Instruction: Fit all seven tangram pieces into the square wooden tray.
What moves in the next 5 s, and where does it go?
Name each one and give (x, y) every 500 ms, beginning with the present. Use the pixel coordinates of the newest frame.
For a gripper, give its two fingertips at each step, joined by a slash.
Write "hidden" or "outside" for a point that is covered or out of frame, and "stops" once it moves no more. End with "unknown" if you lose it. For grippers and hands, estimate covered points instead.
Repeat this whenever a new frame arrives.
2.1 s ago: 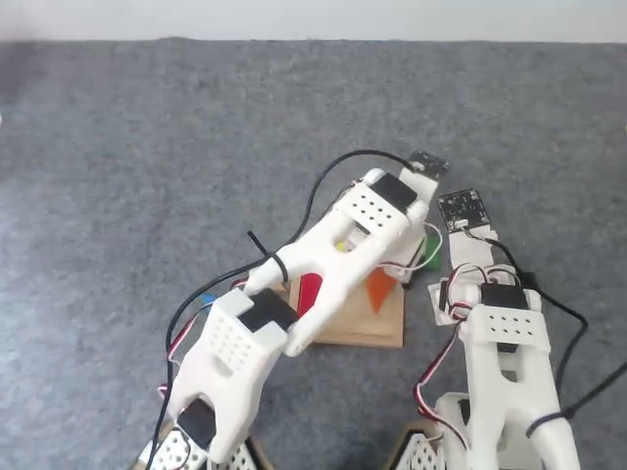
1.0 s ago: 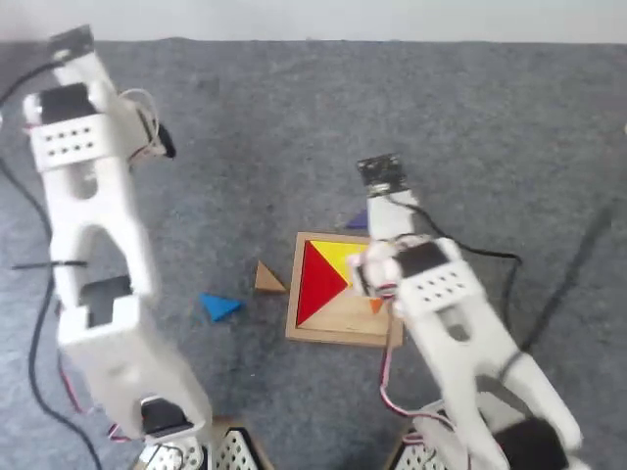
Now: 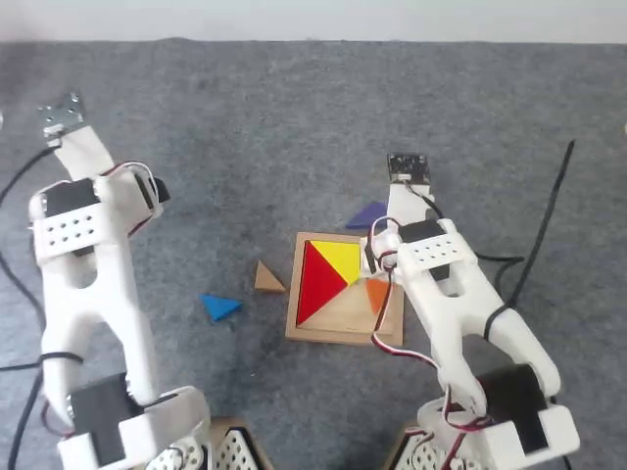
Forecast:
orange parallelogram: (381, 280) (384, 286) (384, 290) (384, 289) (386, 290) (385, 297) (382, 299) (380, 300) stops
left gripper: (152, 201)/(167, 197) (159, 203)/(174, 199) stops
right gripper: (378, 274)/(392, 275) (380, 275)/(394, 276) (386, 278)/(399, 279) (385, 286)/(398, 286) (378, 290)/(391, 288) (380, 290)/(392, 288) (382, 295)/(395, 293) (385, 300)/(398, 298) (386, 304)/(399, 303) (384, 308)/(397, 306) (381, 311)/(394, 308)

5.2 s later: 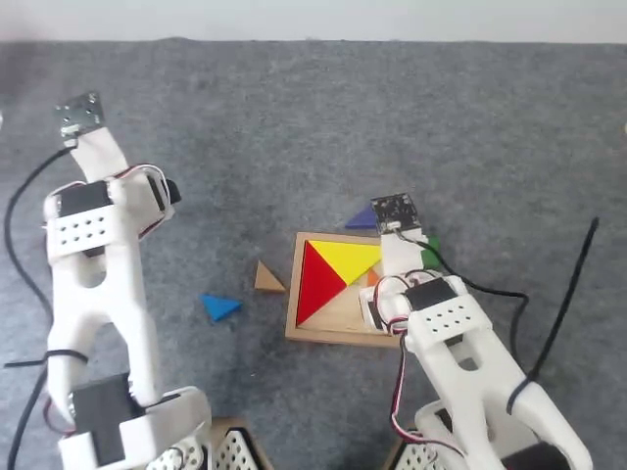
right gripper: (380, 312)/(393, 309) (383, 302)/(396, 301) (385, 300)/(398, 300) (374, 301)/(387, 301) (364, 303)/(378, 305) (369, 301)/(382, 304) (376, 299)/(389, 302) (388, 297)/(401, 301) (375, 305)/(388, 307) (385, 298)/(398, 299) (390, 309)/(403, 310)

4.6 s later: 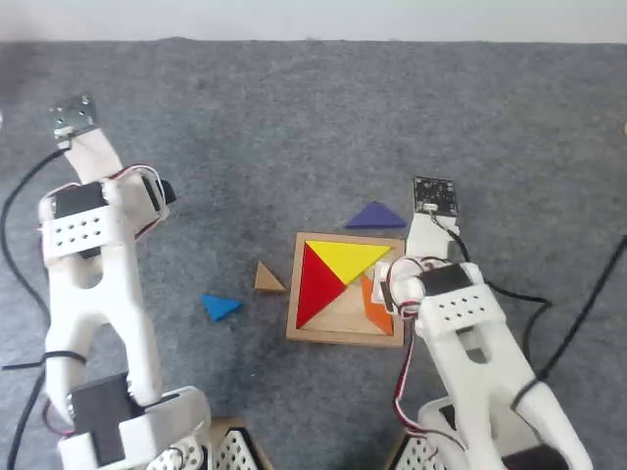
orange parallelogram: (376, 305) (376, 305) (372, 305) (367, 306) (367, 306) (365, 306) (360, 305) (354, 303) (349, 301) (342, 300) (342, 300)
square wooden tray: (347, 289) (347, 289) (344, 288) (342, 288) (342, 288) (342, 288) (336, 288) (331, 287) (325, 287) (317, 287) (317, 287)
large red triangle: (316, 286) (316, 286) (313, 284) (310, 282) (310, 282) (310, 282) (304, 283) (298, 284) (293, 285) (285, 284) (285, 284)
large yellow triangle: (348, 258) (348, 258) (346, 257) (345, 257) (345, 257) (345, 257) (338, 256) (331, 256) (324, 256) (317, 255) (317, 255)
small brown triangle: (267, 279) (267, 279) (266, 279) (264, 278) (264, 278) (264, 278) (262, 279) (260, 279) (258, 280) stops
right gripper: (390, 296)/(403, 297) (390, 312)/(403, 313) (379, 319)/(392, 319) (368, 325)/(381, 324) (363, 315)/(376, 316) (350, 316)/(362, 315) (349, 315)/(362, 313) (349, 314)/(361, 310) (349, 312)/(361, 307) (338, 314)/(349, 307) (331, 316)/(342, 308)

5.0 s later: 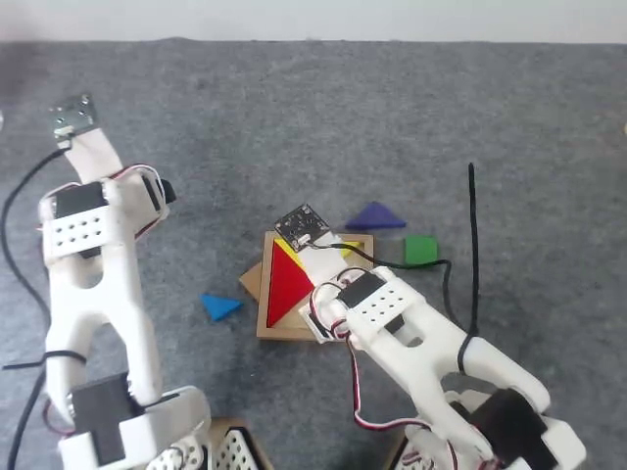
square wooden tray: (317, 287) (317, 287) (317, 287) (317, 287) (317, 287) (316, 287) (306, 288) stops
large yellow triangle: (317, 255) (317, 255) (317, 255) (317, 255) (317, 255) (316, 255) (309, 257) (305, 259) stops
small brown triangle: (253, 280) (253, 280) (253, 280) (253, 280) (253, 280) (251, 280) (242, 279) stops
right gripper: (331, 316)/(342, 308) (325, 320)/(335, 311) (319, 323)/(329, 314) (313, 326)/(322, 316) (323, 321)/(333, 312) (331, 316)/(342, 308) (330, 314)/(340, 306) (327, 307)/(337, 298) (326, 292)/(335, 284) (323, 286)/(334, 280) (320, 287)/(332, 285)

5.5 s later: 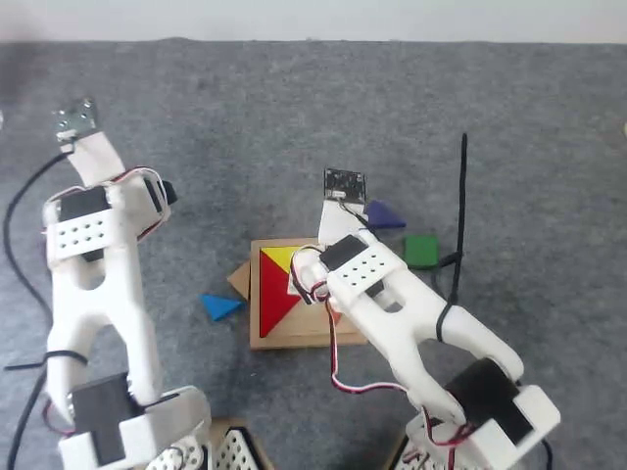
orange parallelogram: (332, 295) (332, 295) (331, 293) (332, 302) (331, 304) (333, 294) (335, 283) (336, 275) (336, 279) (336, 282) (338, 276)
right gripper: (317, 289)/(330, 290) (322, 293)/(334, 294) (322, 294)/(335, 295) (325, 304)/(339, 303) (336, 314)/(343, 301) (334, 300)/(342, 292) (330, 281)/(340, 281) (326, 268)/(338, 274) (326, 276)/(338, 281) stops

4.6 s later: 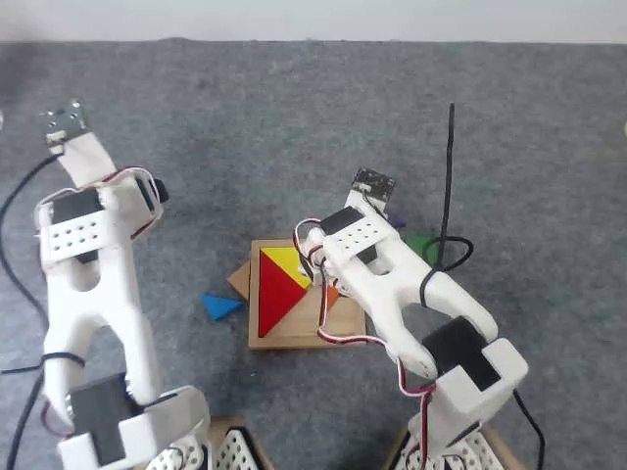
orange parallelogram: (336, 280) (338, 275) (335, 268) (342, 268) stops
left gripper: (153, 203)/(167, 197) (153, 203)/(167, 197) (153, 203)/(167, 197) (153, 203)/(167, 197) (153, 203)/(167, 197) (153, 203)/(167, 197) (153, 203)/(167, 197) (159, 206)/(173, 201) (183, 211)/(198, 207) stops
right gripper: (327, 280)/(339, 285) (329, 276)/(341, 282) (331, 267)/(343, 273) (331, 267)/(343, 272) (320, 257)/(332, 261) (320, 245)/(331, 249) (328, 233)/(340, 237) (354, 225)/(366, 229) (397, 251)/(409, 248) (419, 255)/(431, 250) (416, 255)/(429, 250)

